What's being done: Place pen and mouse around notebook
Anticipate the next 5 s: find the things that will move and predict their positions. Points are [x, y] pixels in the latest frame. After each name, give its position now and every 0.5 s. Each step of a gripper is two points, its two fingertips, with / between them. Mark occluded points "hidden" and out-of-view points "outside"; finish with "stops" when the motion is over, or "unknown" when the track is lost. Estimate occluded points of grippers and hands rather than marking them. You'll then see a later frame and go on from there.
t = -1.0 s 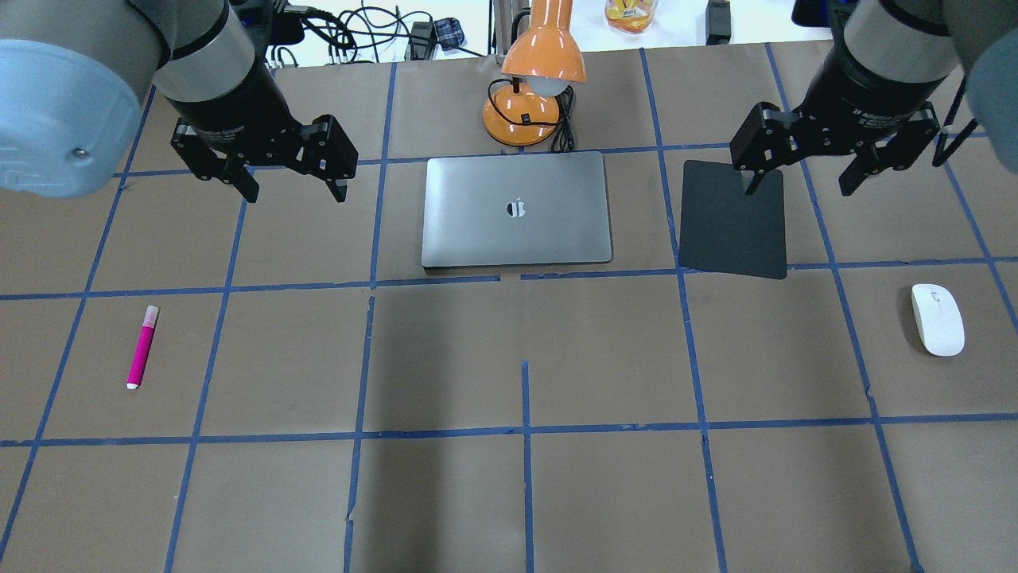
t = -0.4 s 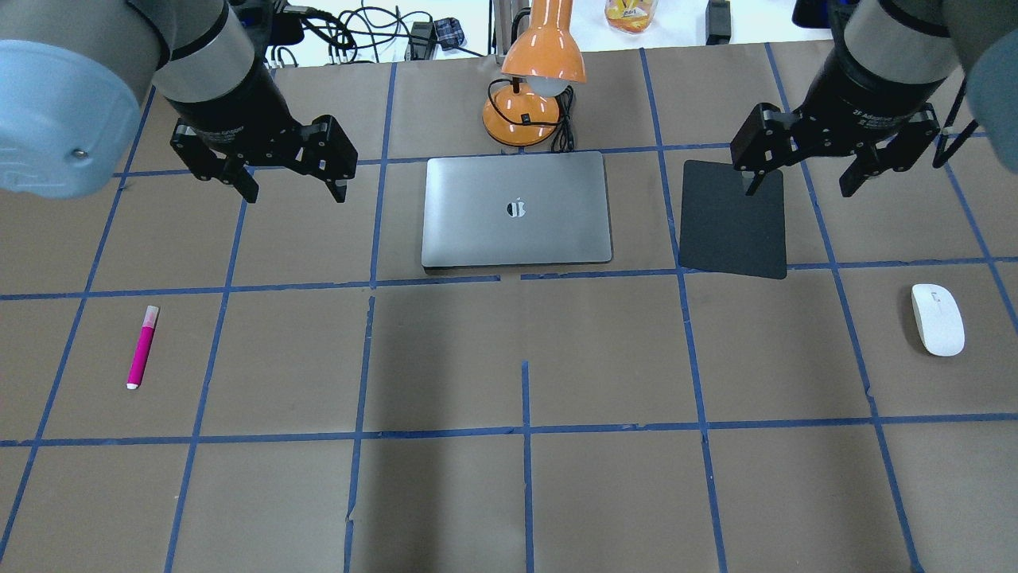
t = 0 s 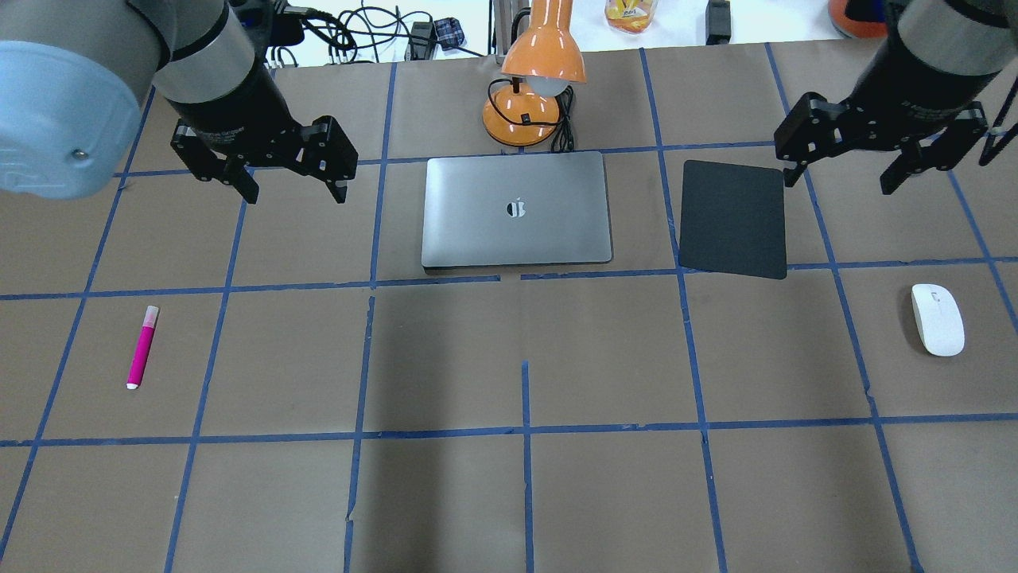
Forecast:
pink pen: [142, 347] [142, 347] [142, 347] [142, 347] [142, 347] [142, 347] [142, 347] [147, 347] [209, 330] [279, 310] [385, 309]
white computer mouse: [937, 318] [937, 318] [937, 318] [937, 318] [937, 318] [937, 318] [937, 318] [940, 320] [947, 315] [956, 309] [932, 267]
robot's left gripper: [261, 198]/[341, 197] [262, 199]/[343, 199] [235, 202]/[312, 203] [137, 246]/[206, 245] [101, 313]/[162, 315] [114, 348]/[168, 344] [127, 355]/[164, 350] [144, 355]/[153, 354] [163, 341]/[172, 339] [264, 314]/[275, 312] [390, 313]/[397, 304]
robot's right gripper: [780, 183]/[869, 188] [922, 203]/[1009, 214] [964, 243]/outside [929, 269]/[995, 275] [909, 286]/[970, 291] [908, 300]/[970, 305] [910, 311]/[972, 315] [914, 318]/[969, 322] [919, 319]/[963, 322] [927, 312]/[969, 314] [909, 267]/[951, 269]

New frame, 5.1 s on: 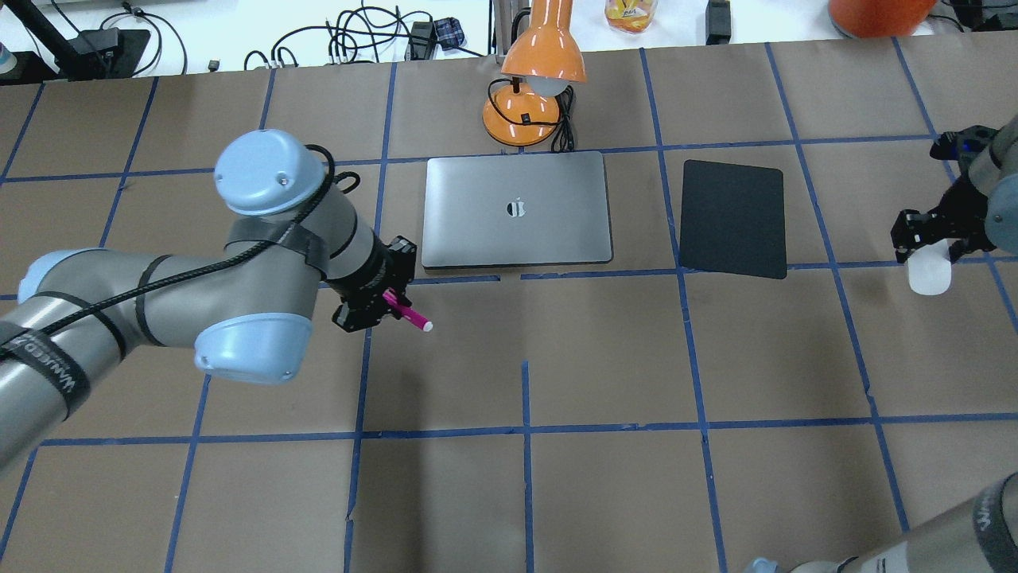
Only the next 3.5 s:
pink pen: [399, 309] [483, 332] [520, 339] [530, 337] stops
white computer mouse: [929, 261] [837, 211] [778, 196] [739, 202] stops
robot's left gripper: [407, 315]/[414, 306] [509, 344]/[511, 333] [535, 345]/[536, 336] [530, 338]/[533, 312] [481, 317]/[496, 263] [391, 280]/[444, 234] [296, 259]/[376, 251] [280, 250]/[363, 251]
robot's right gripper: [900, 257]/[942, 259] [813, 199]/[853, 202] [727, 184]/[763, 187] [716, 199]/[753, 202] [714, 171]/[771, 175] [735, 168]/[811, 173] [731, 201]/[818, 205] [737, 200]/[825, 204]

